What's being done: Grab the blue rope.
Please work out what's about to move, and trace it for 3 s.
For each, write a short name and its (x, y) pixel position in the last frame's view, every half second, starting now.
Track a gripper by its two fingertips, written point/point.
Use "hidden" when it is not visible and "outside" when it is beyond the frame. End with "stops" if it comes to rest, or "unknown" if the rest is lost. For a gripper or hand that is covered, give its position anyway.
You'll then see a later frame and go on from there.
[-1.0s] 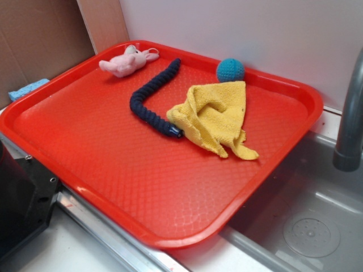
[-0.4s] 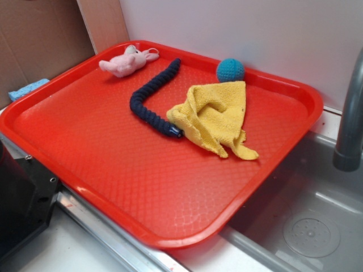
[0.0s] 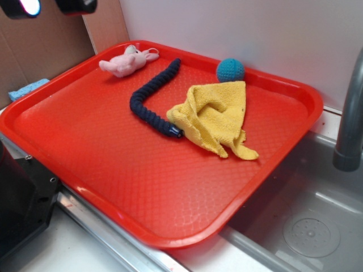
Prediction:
dark blue rope: (145, 95) (145, 95) (145, 95) (144, 95) (135, 92) (118, 90) (108, 88)
robot's right gripper: (35, 16)/(80, 12) (76, 42)/(123, 34) (109, 74)/(150, 69) (125, 99)/(162, 93) (136, 97)/(154, 94) (131, 87)/(147, 88) (108, 57)/(121, 61)

